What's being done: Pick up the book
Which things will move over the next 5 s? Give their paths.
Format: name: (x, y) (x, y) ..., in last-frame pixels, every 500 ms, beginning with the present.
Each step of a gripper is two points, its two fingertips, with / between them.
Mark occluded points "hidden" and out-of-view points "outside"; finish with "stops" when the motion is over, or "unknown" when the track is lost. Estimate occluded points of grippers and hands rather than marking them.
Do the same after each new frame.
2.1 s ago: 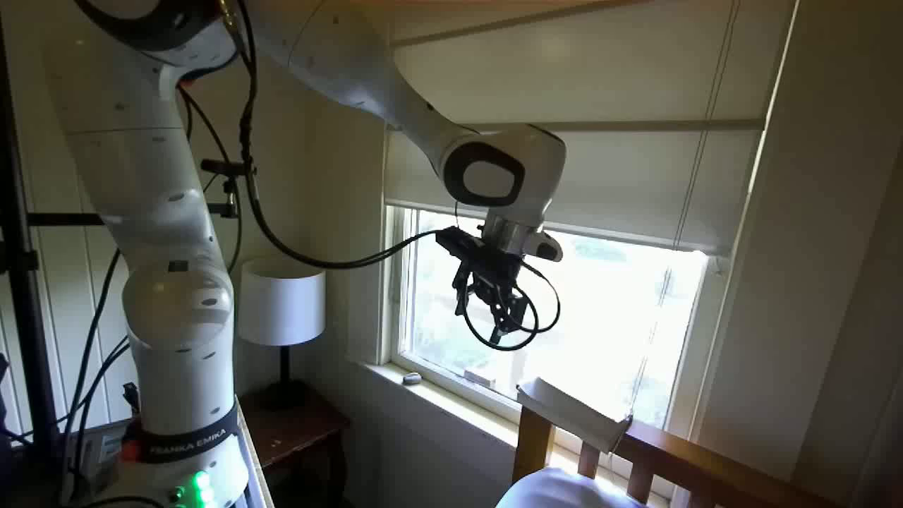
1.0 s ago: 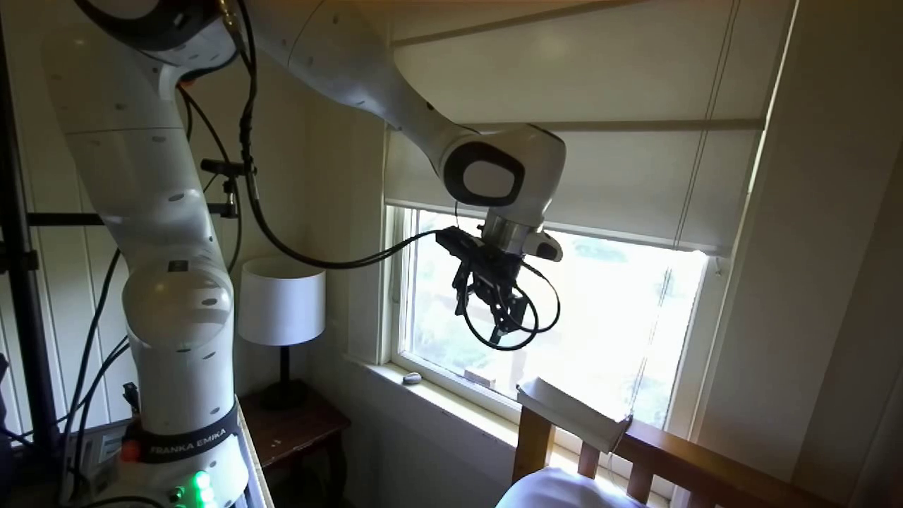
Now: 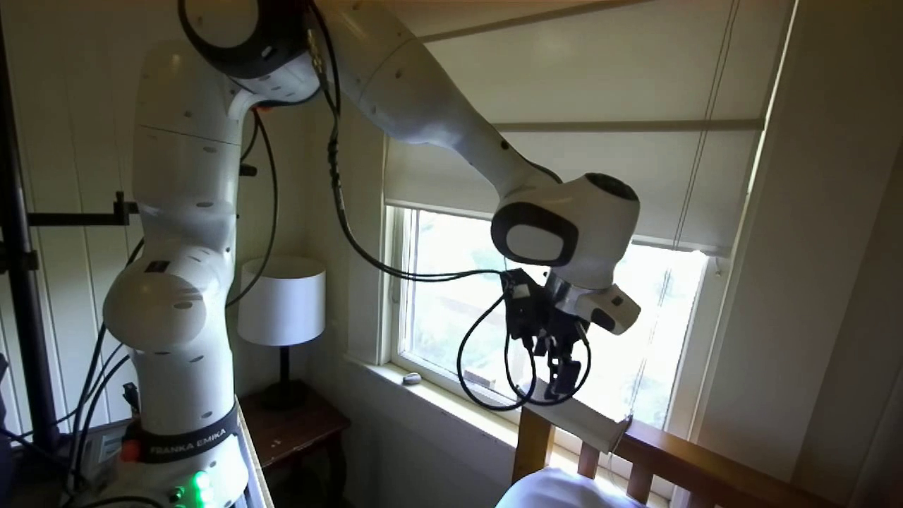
gripper: (550, 398)/(539, 358) (546, 431)/(553, 389) (527, 416)/(535, 374) (545, 423)/(555, 379) (551, 442)/(565, 397) (556, 449)/(573, 405) (562, 447)/(579, 403) (562, 444)/(581, 403) (552, 451)/(572, 410) (554, 427)/(571, 384) (547, 420)/(563, 378)

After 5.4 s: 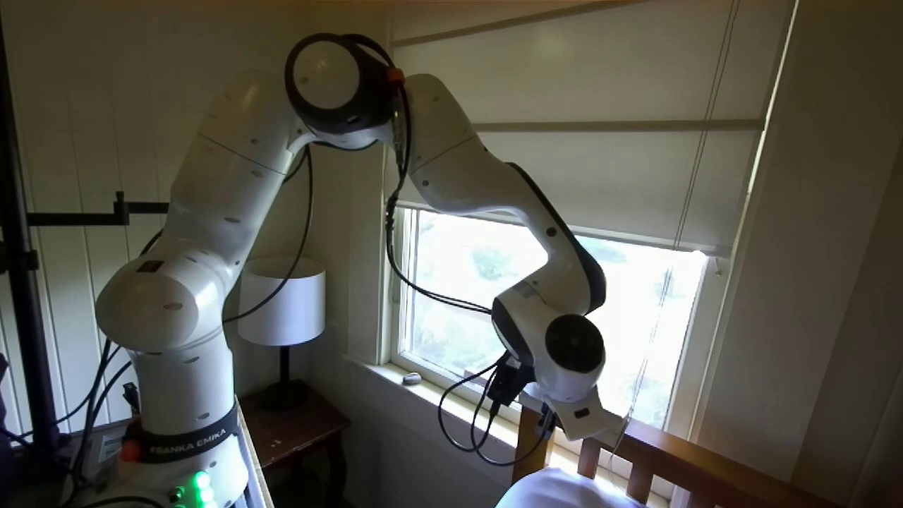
gripper: (545, 425)/(560, 384) (549, 442)/(564, 401) (560, 428)/(569, 401) (566, 418)/(568, 412) (570, 411)/(570, 411) (564, 409)/(568, 395) (553, 410)/(563, 372) (538, 405)/(545, 358) (568, 403)/(576, 355) (575, 418)/(585, 373) (587, 424)/(593, 379)

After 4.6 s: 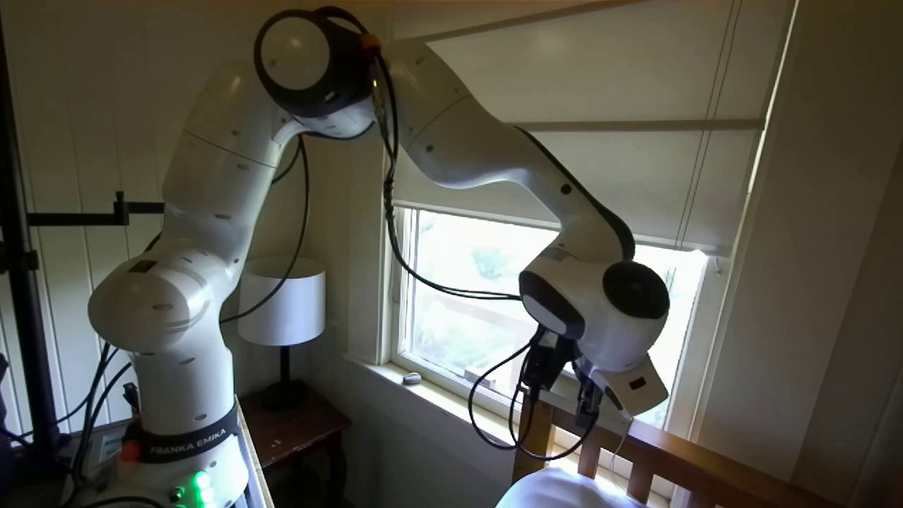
fairy tales book: (583, 402) (583, 402) (583, 402) (583, 402) (583, 402) (583, 404) (582, 407) (579, 422) (570, 450) stops
gripper: (580, 419)/(589, 374) (582, 422)/(589, 377) (580, 418)/(589, 375) (579, 416)/(589, 377) (575, 428)/(587, 391) (570, 436)/(584, 400) (571, 441)/(587, 405) (571, 447)/(585, 418) (578, 437)/(582, 429) (583, 435)/(583, 434) (578, 454)/(589, 434)

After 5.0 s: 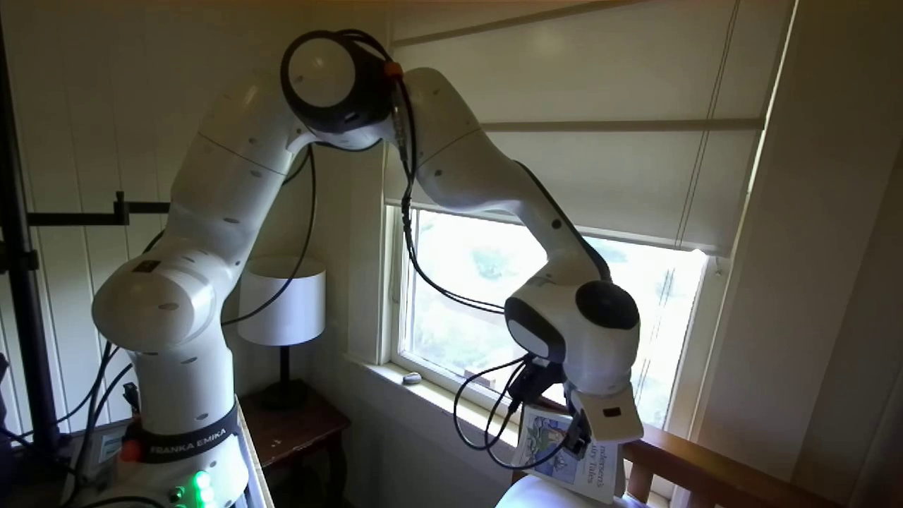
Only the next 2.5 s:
gripper: (578, 454)/(589, 434) (572, 500)/(595, 456) (567, 500)/(579, 446) (532, 487)/(535, 433) (526, 469)/(525, 426) (512, 464)/(522, 424)

